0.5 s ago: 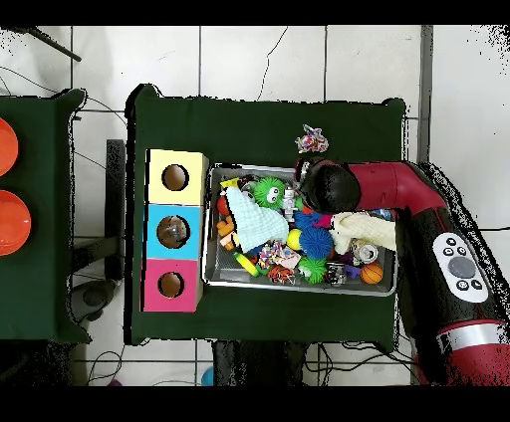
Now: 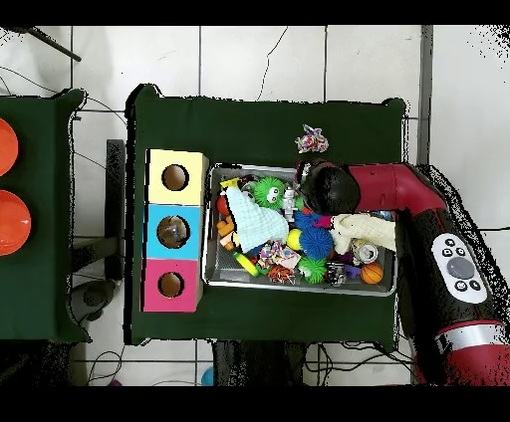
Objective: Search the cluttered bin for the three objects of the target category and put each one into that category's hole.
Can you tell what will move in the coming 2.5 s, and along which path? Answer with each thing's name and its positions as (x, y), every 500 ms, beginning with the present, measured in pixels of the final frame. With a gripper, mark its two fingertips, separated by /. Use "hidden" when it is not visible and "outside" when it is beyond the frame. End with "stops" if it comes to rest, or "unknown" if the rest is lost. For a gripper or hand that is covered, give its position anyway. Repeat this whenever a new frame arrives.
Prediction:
gripper: (310, 166)/(325, 168) (307, 168)/(322, 169) (299, 168)/(315, 169) (301, 169)/(317, 170) (308, 170)/(324, 171) (309, 170)/(325, 172)

